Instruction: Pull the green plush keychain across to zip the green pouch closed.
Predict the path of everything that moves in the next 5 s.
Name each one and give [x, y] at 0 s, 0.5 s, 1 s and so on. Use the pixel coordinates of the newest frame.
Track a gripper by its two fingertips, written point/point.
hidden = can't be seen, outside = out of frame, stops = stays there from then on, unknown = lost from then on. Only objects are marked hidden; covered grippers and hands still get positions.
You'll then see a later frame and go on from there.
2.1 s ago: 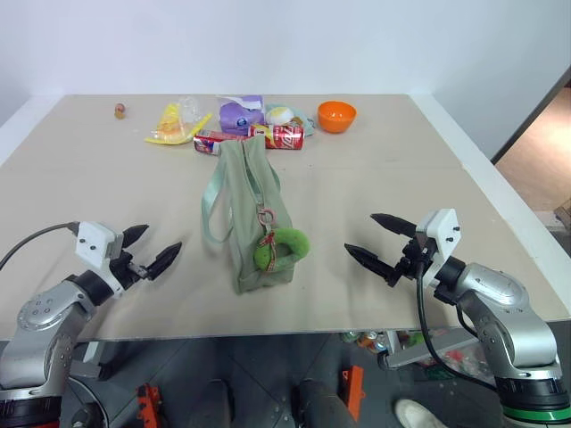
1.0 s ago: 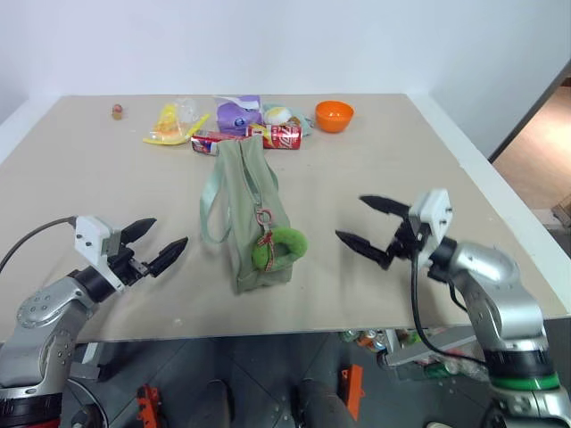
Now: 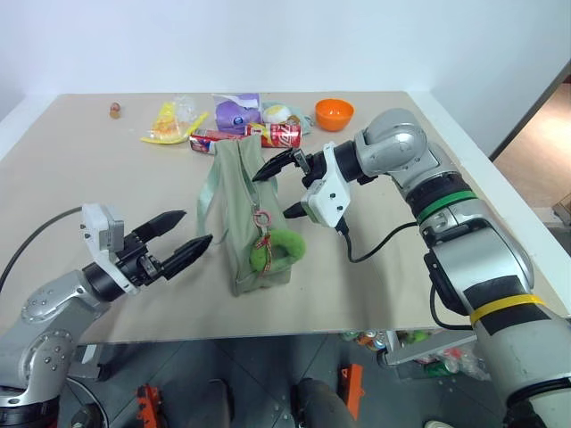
green zippered pouch: [253, 212] [253, 212] [257, 212] [257, 212] [285, 190] [275, 191] [295, 195] [291, 195] [294, 194] [300, 190] [305, 193]
green plush keychain: [279, 248] [279, 248] [288, 243] [284, 248] [294, 211] [266, 221] [303, 226] [296, 228] [298, 225] [299, 213] [292, 205]
left gripper: [186, 211]/[213, 235] [203, 207]/[227, 240] [204, 207]/[227, 238] [207, 205]/[230, 235] [211, 203]/[233, 233] [218, 202]/[239, 233] [221, 202]/[243, 234] [222, 205]/[244, 236] [221, 207]/[244, 238] [224, 204]/[245, 237] [228, 204]/[248, 238]
right gripper: [252, 180]/[277, 217] [257, 178]/[276, 196] [274, 182]/[282, 183] [275, 186]/[282, 186] [308, 162]/[315, 165] [278, 153]/[287, 189] [326, 134]/[330, 179] [318, 150]/[324, 173] [310, 166]/[316, 168] [327, 162]/[331, 165] [337, 163]/[341, 172]

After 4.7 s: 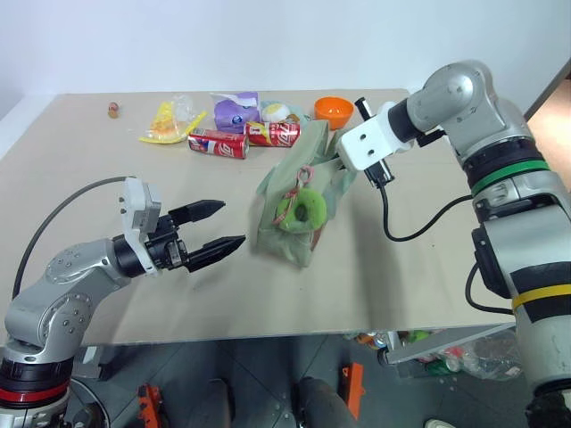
green zippered pouch: [303, 190] [306, 195] [307, 203] [308, 206] [308, 204] [306, 201] [304, 202] [303, 204] [305, 203] [302, 202] [299, 202]
green plush keychain: [301, 209] [285, 203] [275, 224] [271, 233] [266, 227] [260, 218] [243, 200] [226, 184] [230, 187] [227, 187] [223, 188]
left gripper: [226, 203]/[246, 236] [230, 205]/[249, 239] [232, 206]/[251, 240] [240, 207]/[258, 243] [244, 207]/[262, 244] [244, 206]/[263, 243] [241, 203]/[260, 239] [235, 199]/[253, 234] [229, 200]/[248, 235] [214, 187]/[236, 222] [200, 174]/[223, 209]
right gripper: [334, 158]/[338, 161] [340, 166]/[344, 178] [336, 154]/[345, 186] [340, 146]/[345, 185] [346, 146]/[345, 178] [351, 152]/[349, 170] [354, 171]/[350, 182] [357, 178]/[350, 201] [376, 159]/[362, 193] [370, 172]/[359, 193] [364, 185]/[355, 193]

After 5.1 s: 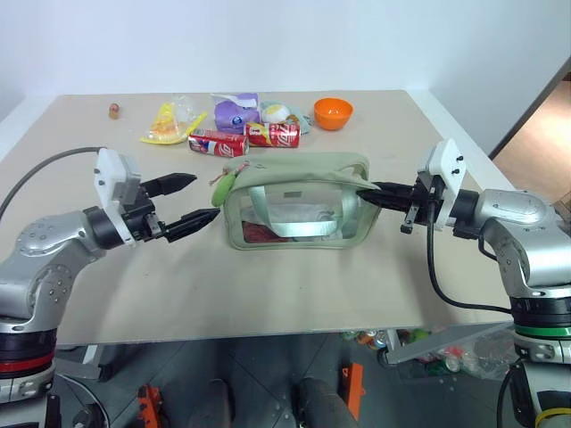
green zippered pouch: [299, 202] [299, 202] [299, 202] [299, 202] [299, 202] [299, 202] [301, 203] [303, 203] [307, 202] [311, 200] [314, 198]
green plush keychain: [224, 188] [221, 186] [226, 181] [256, 168] [286, 155] [284, 154] [284, 153] [290, 150] [303, 142] [317, 134] [354, 134]
left gripper: [197, 177]/[220, 210] [208, 185]/[219, 201] [219, 186]/[223, 193] [242, 173]/[247, 190] [265, 160]/[272, 187] [231, 174]/[246, 193] [234, 181]/[244, 189] [241, 182]/[247, 186] [244, 180]/[251, 184] [248, 178]/[255, 182] [250, 177]/[257, 179]
right gripper: [365, 185]/[356, 192] [364, 185]/[355, 192] [364, 185]/[356, 192] [364, 186]/[355, 193] [363, 186]/[354, 194] [362, 185]/[353, 194] [359, 163]/[346, 189] [347, 115]/[328, 159] [337, 116]/[323, 146] [326, 117]/[319, 133] [358, 122]/[352, 130]

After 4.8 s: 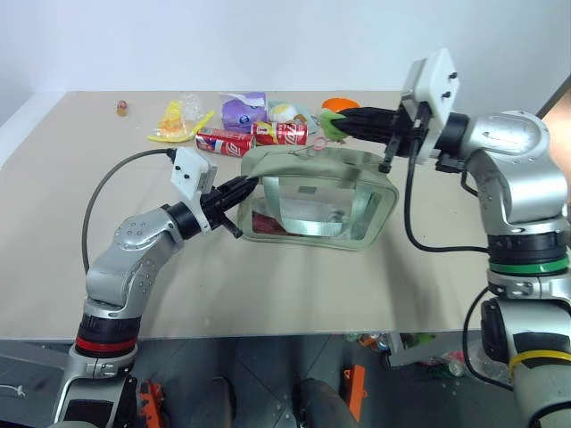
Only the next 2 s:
green zippered pouch: [316, 198] [311, 197] [308, 197] [305, 198] [302, 199]
green plush keychain: [333, 126] [385, 147] [427, 171] [401, 199] [375, 226]
left gripper: [252, 177]/[259, 179] [247, 177]/[253, 179] [243, 177]/[250, 179] [225, 170]/[244, 181] [208, 164]/[239, 182]
right gripper: [335, 112]/[330, 121] [391, 136]/[385, 143] [435, 161]/[430, 167] [435, 168]/[414, 183] [435, 175]/[397, 199]

